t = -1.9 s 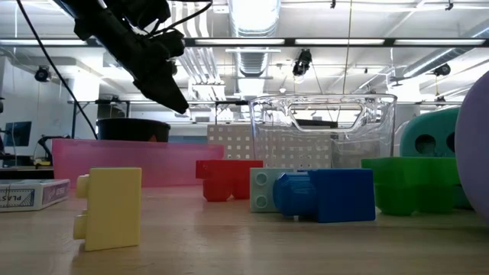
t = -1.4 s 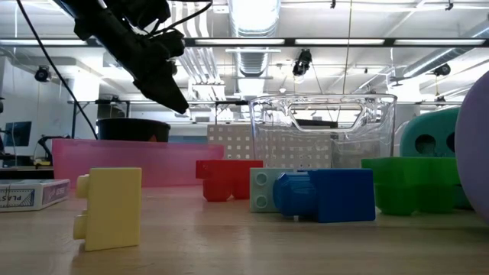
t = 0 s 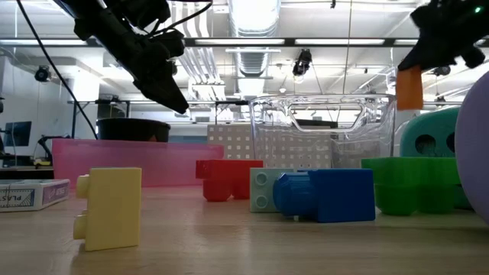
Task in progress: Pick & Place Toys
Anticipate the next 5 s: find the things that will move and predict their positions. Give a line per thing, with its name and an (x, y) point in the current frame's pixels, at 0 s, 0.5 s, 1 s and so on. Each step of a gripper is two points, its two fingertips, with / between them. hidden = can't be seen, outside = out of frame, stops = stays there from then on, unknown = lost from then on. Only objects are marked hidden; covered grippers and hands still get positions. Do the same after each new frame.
orange block: (410, 88) (388, 128) (366, 151) (358, 157) (357, 157) stops
robot's left gripper: (185, 113)/(187, 109) (185, 113)/(187, 109) (185, 113)/(187, 109) (185, 113)/(187, 109) (185, 113)/(187, 109) (188, 110)/(185, 111) (197, 101)/(202, 93) (203, 93)/(213, 79) (211, 82)/(212, 58) (201, 79)/(169, 43) (167, 159)/(123, 147)
robot's right gripper: (399, 71)/(404, 73) (376, 111)/(382, 112) (356, 139)/(362, 139) (345, 143)/(354, 142) (353, 123)/(363, 122) (363, 76)/(366, 85) (382, 45)/(368, 63) (357, 57)/(344, 74) (359, 59)/(346, 75) (357, 75)/(343, 88) (354, 72)/(341, 86)

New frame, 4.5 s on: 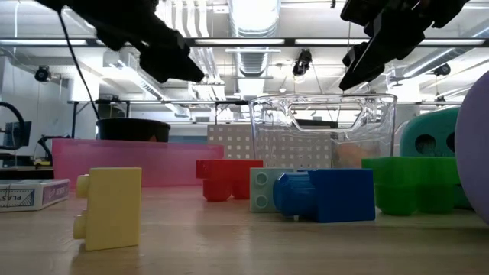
small teal brick: hidden hidden hidden hidden (129, 187) (132, 180) (160, 116) (171, 110) hidden hidden hidden
robot's left gripper: (201, 79)/(169, 43) (167, 159)/(123, 147) (158, 173)/(115, 166) (150, 185)/(103, 186) (142, 186)/(116, 186) (145, 177)/(125, 177) (171, 109)/(167, 109) (175, 91)/(179, 92) (152, 141)/(157, 143) (146, 155)/(152, 156) (168, 137)/(174, 133)

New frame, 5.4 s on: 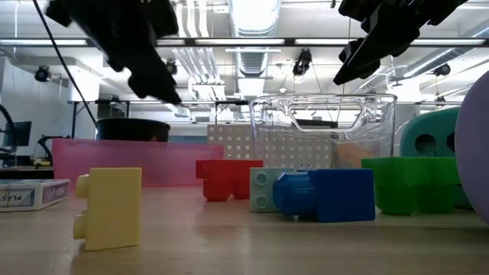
robot's left gripper: (179, 101)/(172, 85) (90, 57)/(15, 7) (5, 128)/outside (15, 136)/outside (38, 133)/outside (96, 125)/outside (128, 129)/(66, 114) (126, 129)/(64, 114) stops
robot's right gripper: (351, 69)/(338, 83) (352, 73)/(338, 86) (330, 60)/(316, 75) (343, 53)/(322, 69) (432, 45)/(389, 70) outside outside outside outside outside outside

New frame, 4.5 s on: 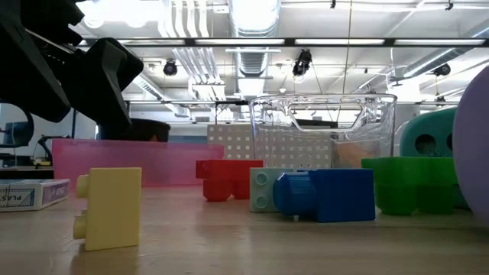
long green brick: hidden hidden hidden hidden hidden hidden hidden hidden (459, 44) (402, 83) (393, 107)
robot's left gripper: (126, 129)/(60, 116) (127, 129)/(62, 116) (127, 129)/(62, 116) (127, 129)/(62, 116) (127, 129)/(63, 116) (127, 129)/(63, 116) (129, 130)/(67, 116) (132, 130)/(73, 117) (148, 132)/(103, 121) (168, 135)/(138, 126) (170, 132)/(141, 121)
robot's right gripper: outside outside outside outside outside outside outside outside (459, 47)/(458, 60) (401, 99)/(409, 99) (379, 142)/(386, 142)

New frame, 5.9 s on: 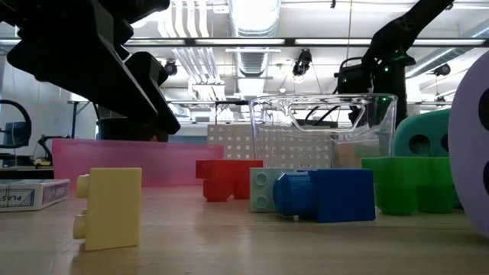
long green brick: (377, 150) (373, 152) (370, 153) (372, 153) (375, 152) (378, 151) (391, 144) (396, 135) (388, 137) (386, 138) hidden
robot's left gripper: (177, 130)/(152, 120) (176, 130)/(151, 120) (175, 131)/(149, 120) (176, 130)/(150, 120) (182, 127)/(162, 114) (182, 127)/(161, 114) (191, 126)/(181, 127) (188, 131)/(179, 135) stops
robot's right gripper: (393, 163)/(395, 162) (392, 165)/(391, 164) (394, 169)/(392, 167) (397, 159)/(396, 159) (402, 159)/(400, 158) (403, 158)/(401, 157) (404, 143)/(404, 143) (402, 140)/(402, 142) (396, 145)/(396, 146) stops

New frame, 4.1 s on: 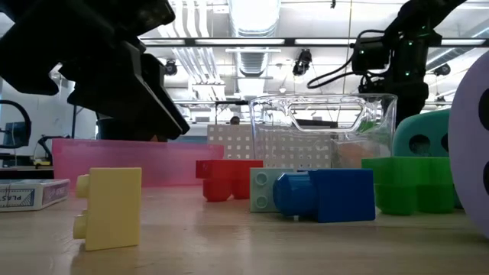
robot's left gripper: (188, 131)/(179, 136) (188, 131)/(179, 136) (188, 131)/(179, 136) (188, 131)/(179, 136) (188, 131)/(179, 136) (189, 131)/(180, 134) (180, 106)/(155, 95) (129, 70)/outside (94, 75)/outside outside outside
robot's right gripper: (396, 145)/(396, 146) (397, 146)/(398, 147) (396, 144)/(397, 145) (374, 97)/(379, 104) (383, 41)/(375, 64) (391, 17)/(366, 48) (393, 28)/(360, 58) stops

